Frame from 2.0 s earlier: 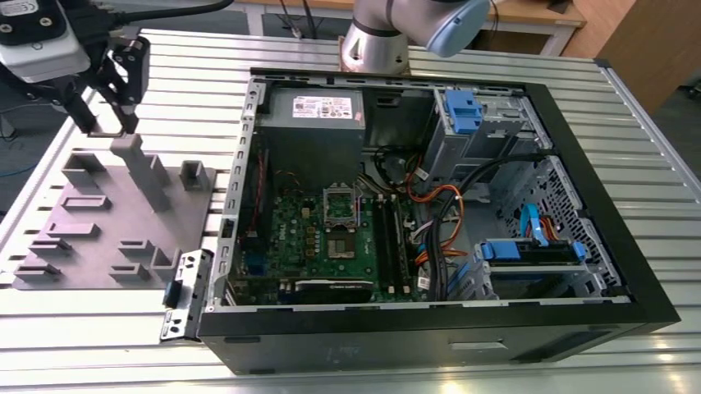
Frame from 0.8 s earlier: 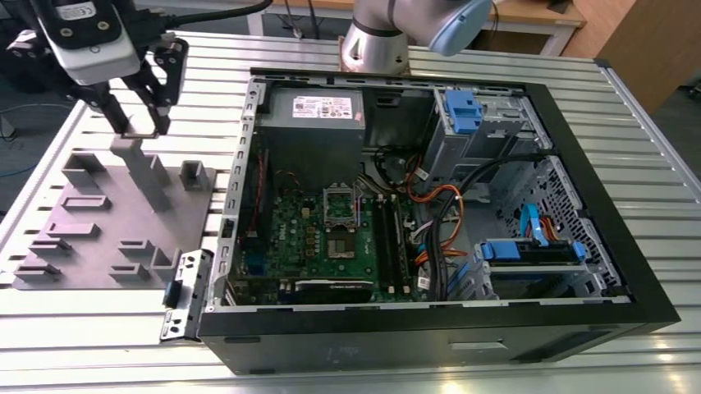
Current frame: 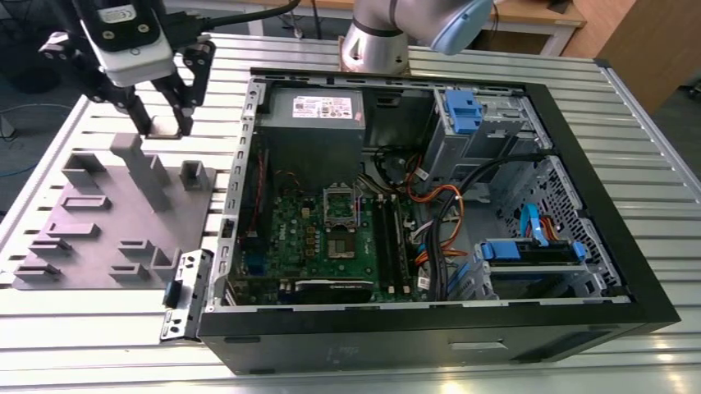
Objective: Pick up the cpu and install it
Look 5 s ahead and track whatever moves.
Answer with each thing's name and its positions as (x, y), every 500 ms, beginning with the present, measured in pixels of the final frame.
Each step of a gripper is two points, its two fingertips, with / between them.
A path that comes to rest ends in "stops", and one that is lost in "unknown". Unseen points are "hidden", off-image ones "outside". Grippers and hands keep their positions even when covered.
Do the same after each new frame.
square silver CPU: (164, 129) (180, 130) (196, 130) (214, 131) (233, 132) (253, 132) (273, 132) (292, 132) (311, 133) (329, 133) (343, 135)
gripper: (187, 138)/(151, 138) (203, 139)/(167, 139) (218, 139)/(182, 139) (233, 139)/(197, 139) (250, 139)/(215, 139) (269, 140)/(234, 140) (289, 140)/(254, 140) (309, 141)/(275, 140) (329, 141)/(295, 141) (349, 141)/(315, 141) (364, 142)/(330, 141)

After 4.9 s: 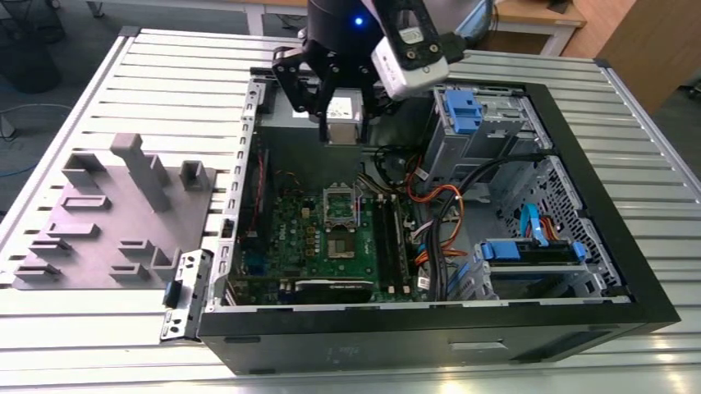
square silver CPU: (342, 135) (350, 135) (353, 136) (353, 139) (352, 144) (351, 149) (350, 151) (350, 153) stops
gripper: (361, 142)/(328, 141) (370, 142)/(337, 142) (372, 143)/(339, 143) (371, 147)/(339, 146) (371, 151)/(338, 151) (370, 156)/(338, 156) (370, 158)/(338, 158) (369, 159)/(338, 159) stops

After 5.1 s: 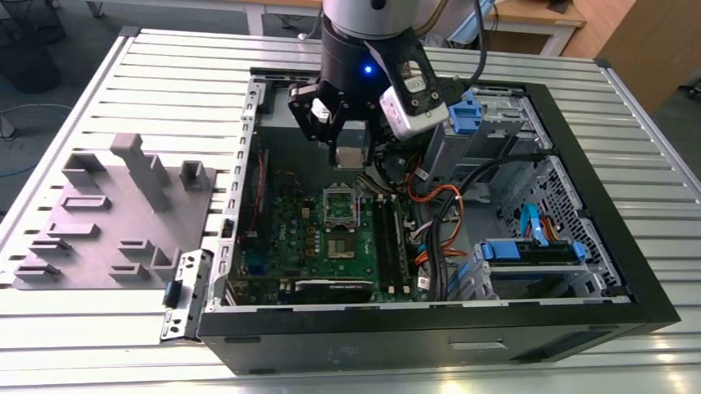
square silver CPU: (349, 158) (349, 159) (349, 163) (348, 167) (348, 173) (347, 177) (346, 182) (346, 184) (346, 185) (345, 186) (345, 191)
gripper: (369, 165)/(338, 165) (369, 165)/(338, 165) (368, 168)/(338, 168) (368, 174)/(338, 174) (367, 179)/(337, 179) (367, 184)/(337, 184) (365, 189)/(336, 189) (365, 191)/(336, 191) stops

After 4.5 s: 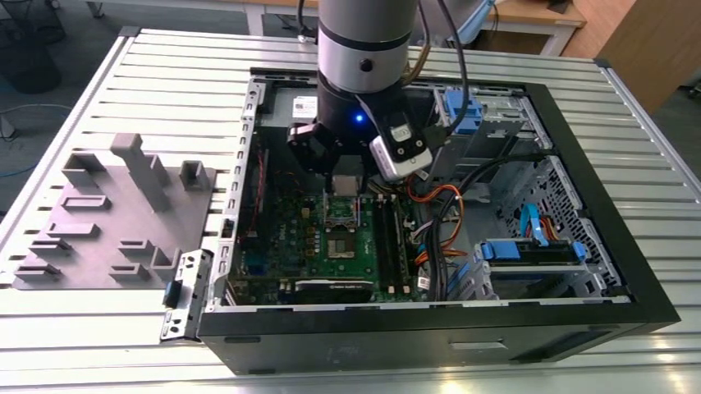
square silver CPU: (345, 186) (345, 191) (344, 196) (344, 201) (344, 206) (343, 211) (343, 216) (343, 219) (342, 224) (342, 229) (342, 233)
gripper: (364, 192)/(335, 192) (363, 195)/(335, 195) (363, 201)/(334, 201) (363, 208)/(334, 208) (363, 214)/(334, 214) (363, 218)/(334, 219) (362, 222)/(334, 223) (362, 225)/(334, 226) (362, 229)/(334, 230) (362, 235)/(334, 236) (362, 240)/(334, 241)

